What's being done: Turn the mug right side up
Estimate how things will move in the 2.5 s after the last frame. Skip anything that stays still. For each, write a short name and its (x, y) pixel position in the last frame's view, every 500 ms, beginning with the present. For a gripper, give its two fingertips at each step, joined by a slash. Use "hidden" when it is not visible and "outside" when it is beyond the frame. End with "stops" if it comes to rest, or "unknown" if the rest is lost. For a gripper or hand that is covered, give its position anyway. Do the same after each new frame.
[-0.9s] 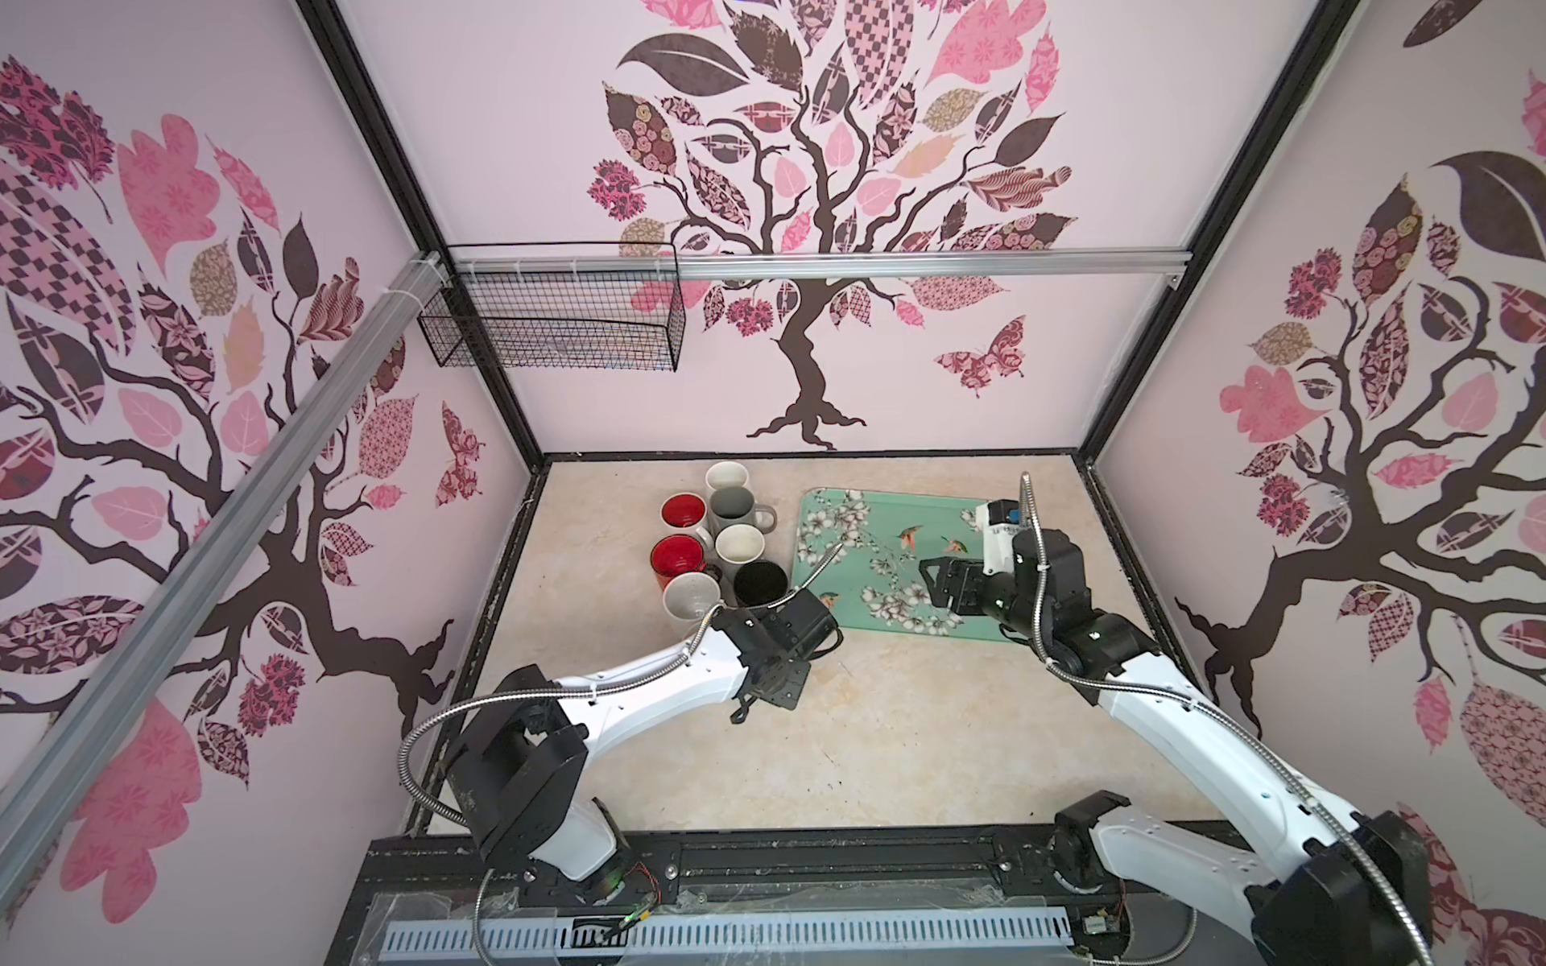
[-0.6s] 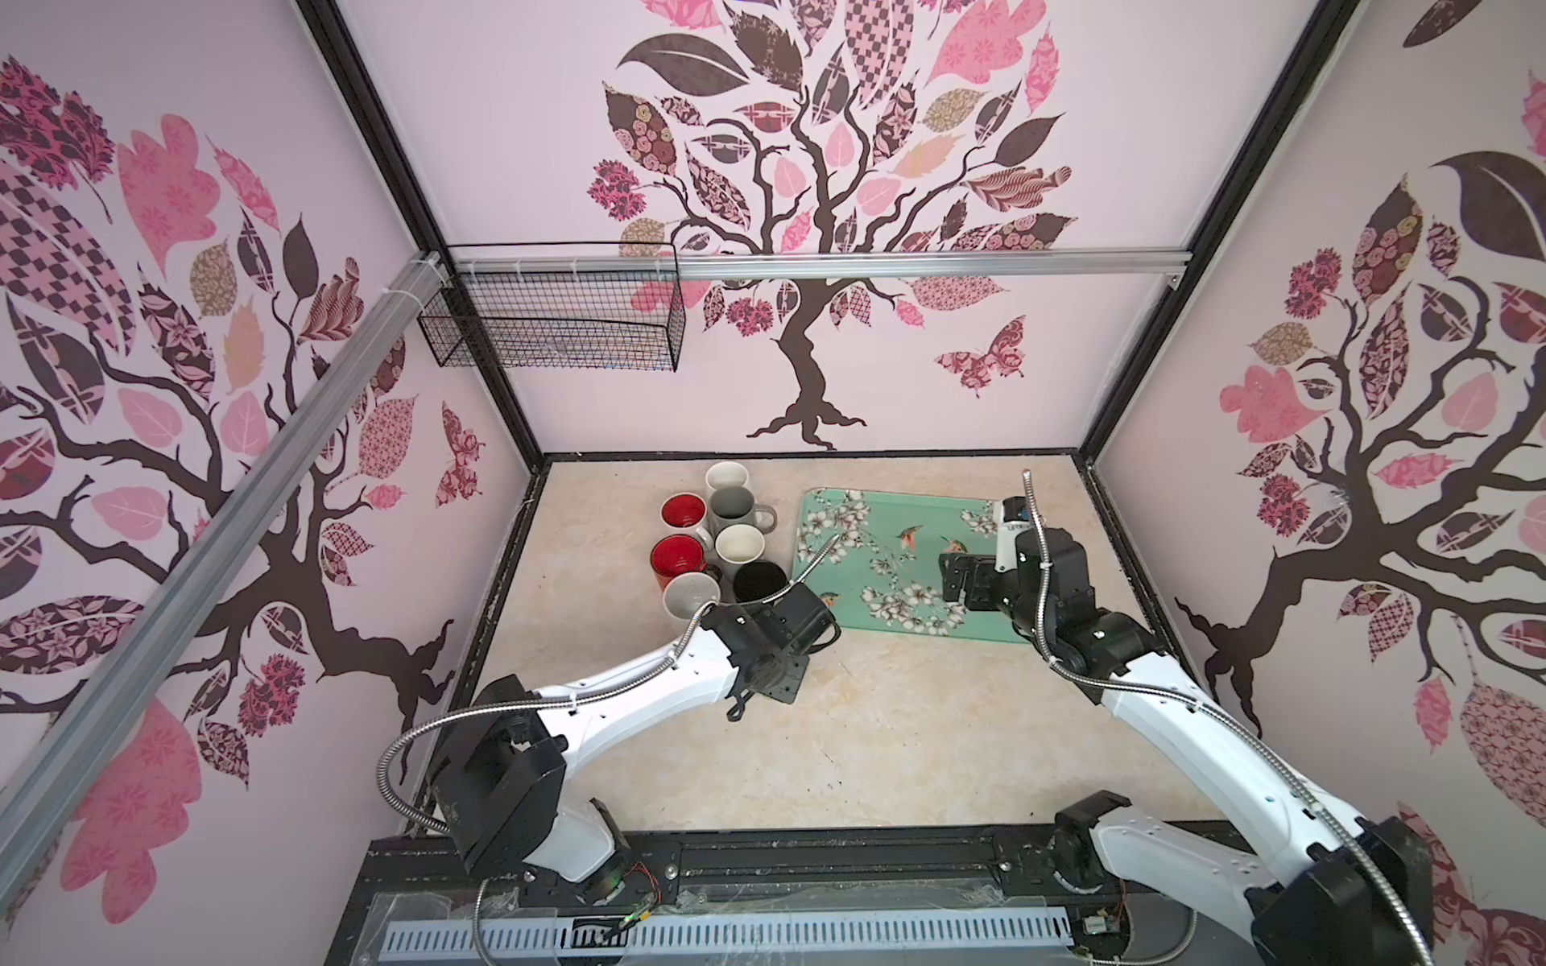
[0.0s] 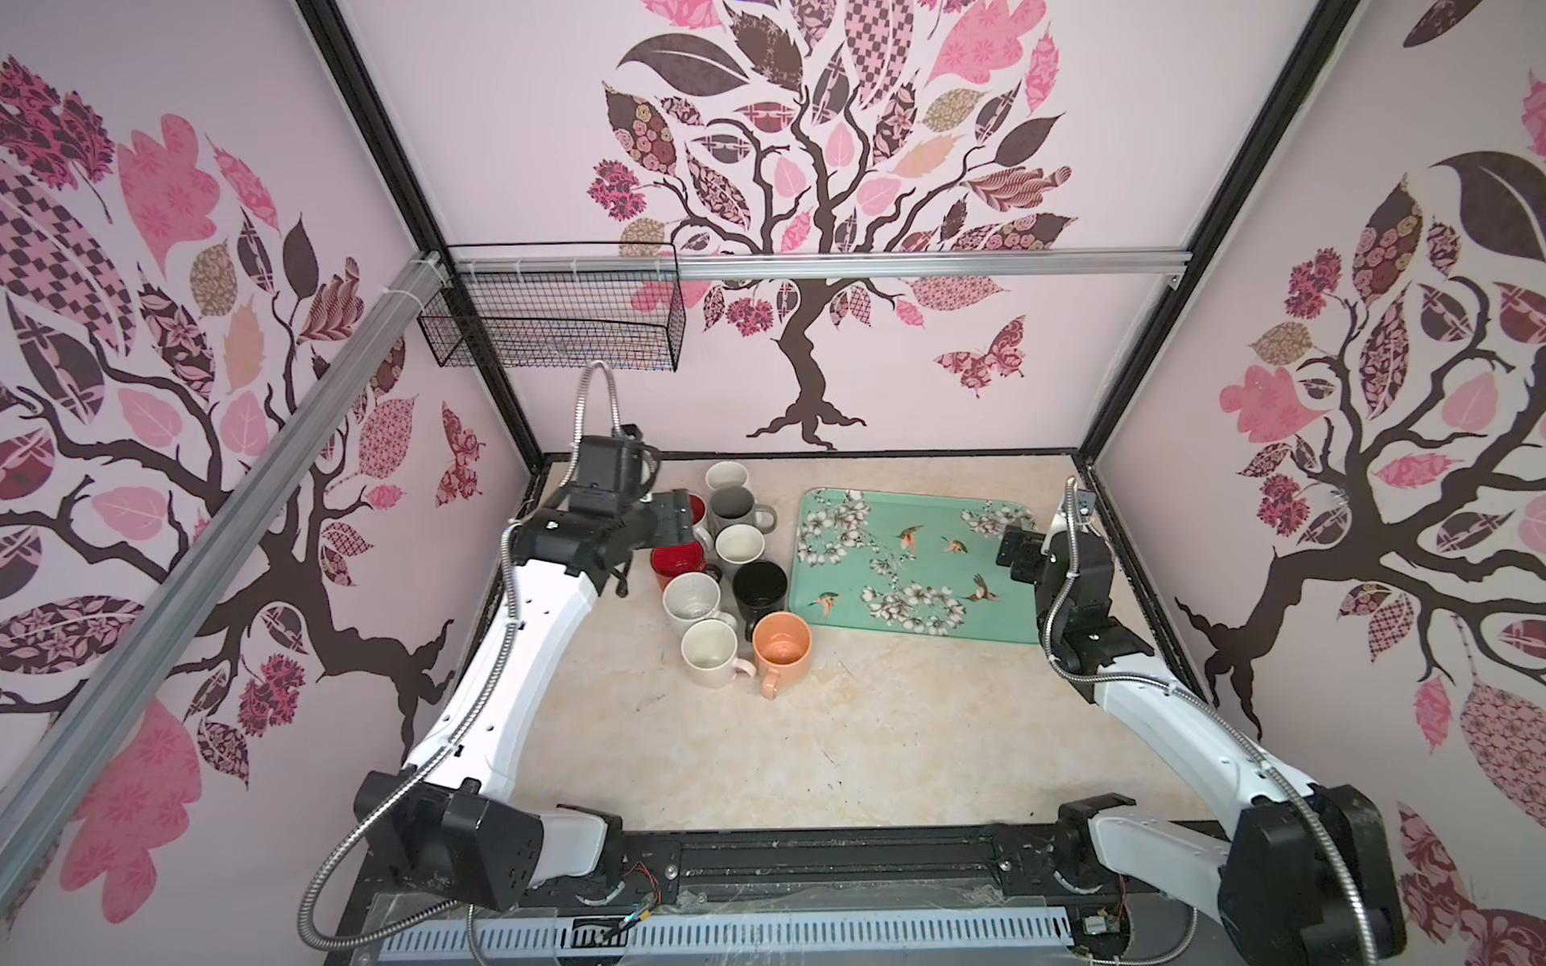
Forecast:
robot's left gripper: (629, 515)/(686, 511) (537, 579)/(601, 564) (542, 595)/(597, 571) (576, 584)/(631, 571) (589, 582)/(645, 574) (589, 582)/(645, 574)
robot's right gripper: (1022, 522)/(1089, 534) (1021, 555)/(1081, 567) (999, 576)/(1056, 583) stops

